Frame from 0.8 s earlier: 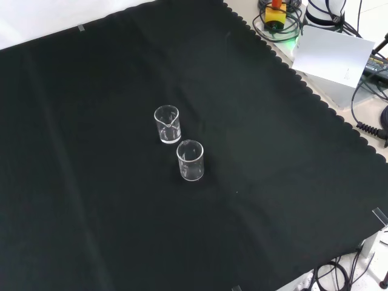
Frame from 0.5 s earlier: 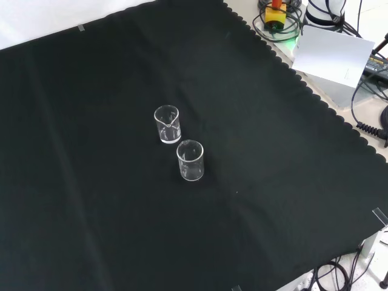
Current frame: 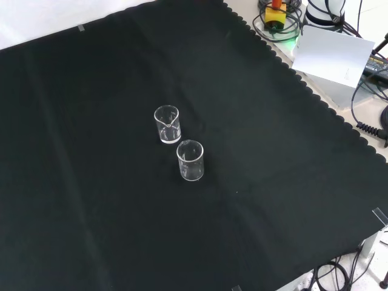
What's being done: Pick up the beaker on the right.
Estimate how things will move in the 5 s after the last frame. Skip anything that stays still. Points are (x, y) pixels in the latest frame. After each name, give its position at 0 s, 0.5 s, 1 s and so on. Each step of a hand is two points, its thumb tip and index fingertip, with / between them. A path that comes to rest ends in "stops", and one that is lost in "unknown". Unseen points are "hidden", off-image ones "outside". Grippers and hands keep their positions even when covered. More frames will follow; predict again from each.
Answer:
white and black robot hand: outside outside outside (184, 4)/(153, 2) (180, 19)/(149, 17) (182, 41)/(147, 37) (186, 62)/(146, 57) (185, 74)/(142, 70) (182, 84)/(138, 82) (179, 93)/(133, 94) (182, 100)/(138, 106)

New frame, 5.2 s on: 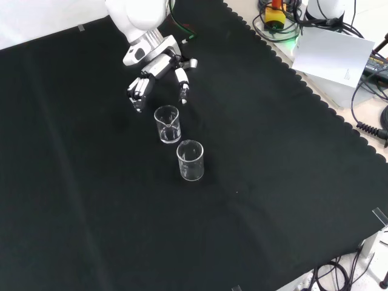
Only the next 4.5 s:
white and black robot hand: (184, 102)/(139, 110) (186, 108)/(142, 117) (187, 114)/(144, 124) (186, 118)/(142, 126) (186, 120)/(141, 129) (185, 122)/(141, 131) (185, 124)/(144, 134) (185, 128)/(147, 137) (184, 127)/(152, 134) (186, 123)/(155, 130)

